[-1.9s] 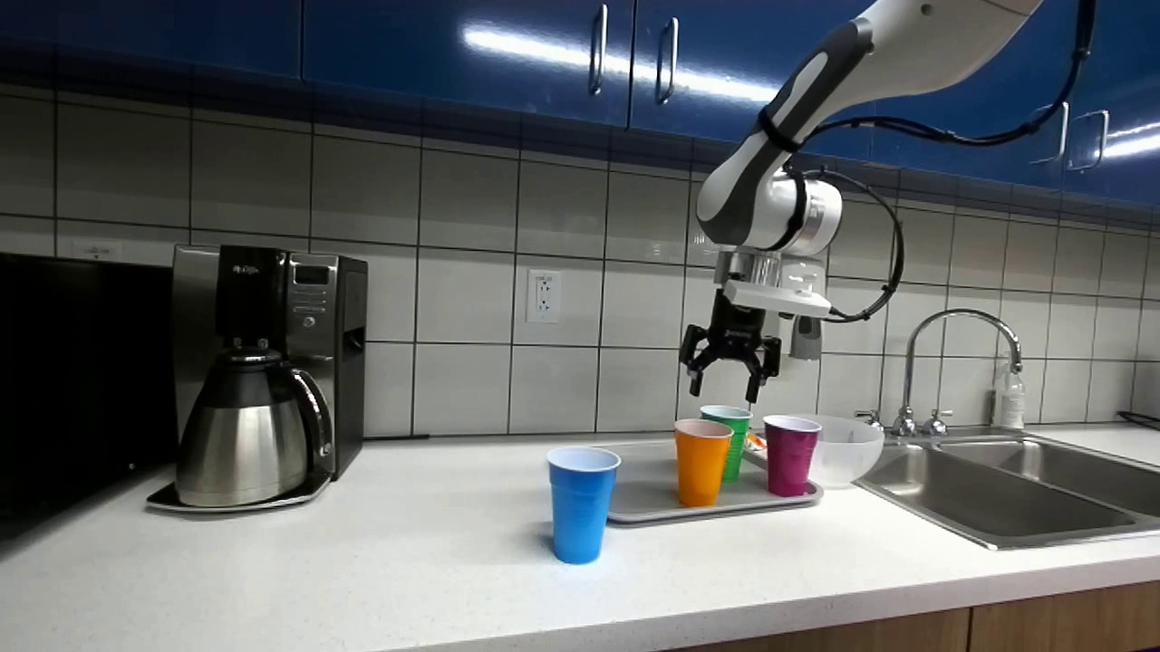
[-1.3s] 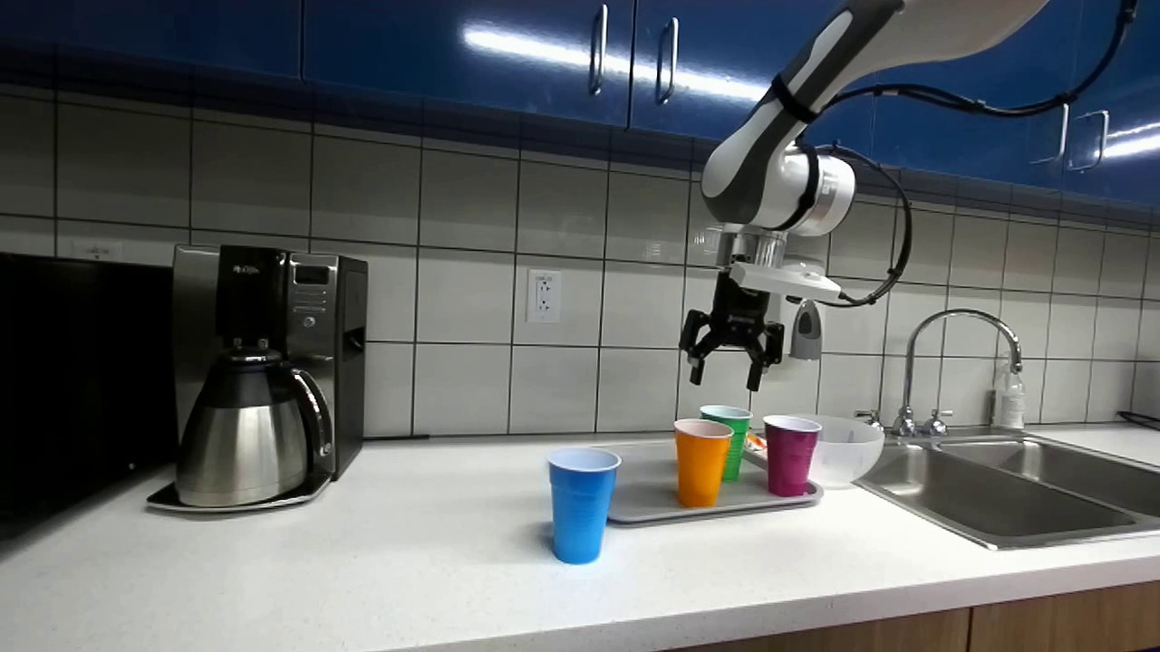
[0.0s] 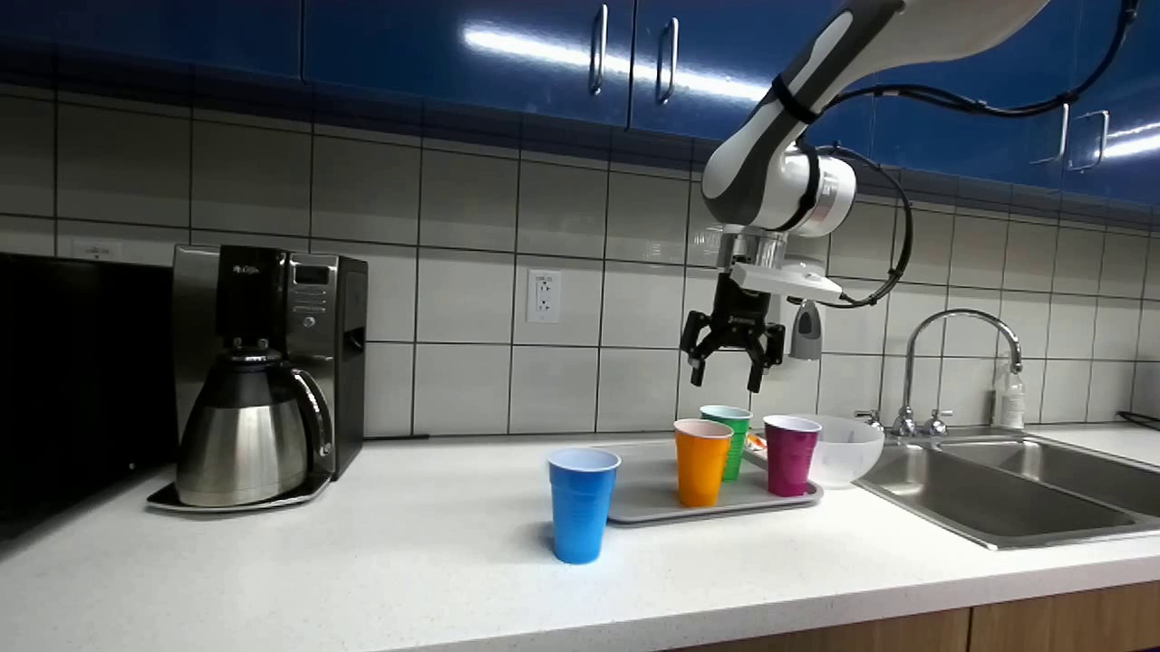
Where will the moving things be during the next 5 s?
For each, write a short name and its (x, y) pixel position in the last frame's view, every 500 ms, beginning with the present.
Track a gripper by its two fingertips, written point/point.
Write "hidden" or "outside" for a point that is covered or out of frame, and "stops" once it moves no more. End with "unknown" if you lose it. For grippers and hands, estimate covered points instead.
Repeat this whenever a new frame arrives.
gripper: (750, 391)/(699, 386) (750, 391)/(699, 386) (749, 390)/(699, 388) (733, 398)/(683, 401) (708, 401)/(658, 406) (691, 412)/(638, 417) (676, 427)/(618, 432) (663, 441)/(604, 446) (650, 453)/(591, 458) (643, 466)/(583, 471) (639, 467)/(581, 473)

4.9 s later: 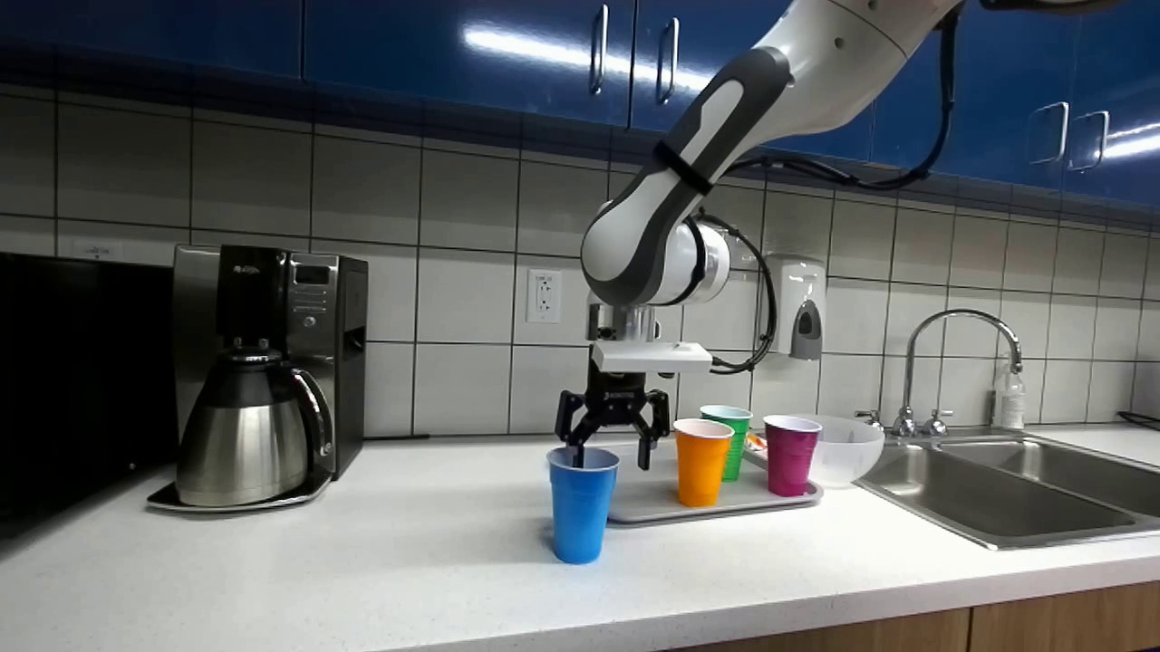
blue plastic cup: (580, 503) (580, 503) (577, 499) (574, 494) (566, 480) (557, 455) (569, 423) (580, 412) (593, 419) (605, 428) (611, 431)
gripper: (640, 467)/(581, 473) (626, 476)/(589, 480) (608, 479)/(604, 479) (604, 475)/(601, 475) (594, 462)/(591, 462) (585, 439)/(582, 439) (595, 407)/(592, 407) (605, 400)/(603, 400) (616, 412)/(613, 412) (629, 415)/(626, 415) (635, 420)/(632, 420)

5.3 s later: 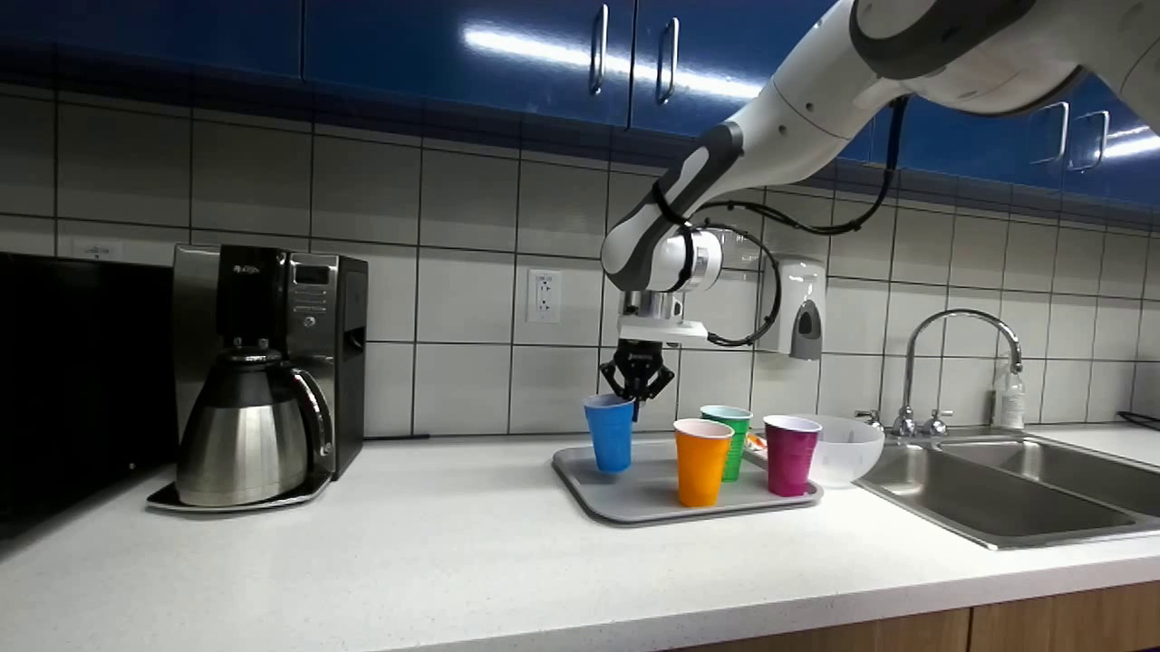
gripper: (633, 420)/(631, 420) (635, 427)/(632, 427) (642, 428)/(626, 428) (656, 426)/(615, 427) (670, 418)/(625, 419) (663, 393)/(619, 392) (669, 383)/(625, 383) (689, 377)/(643, 377) (726, 375)/(677, 376) stops

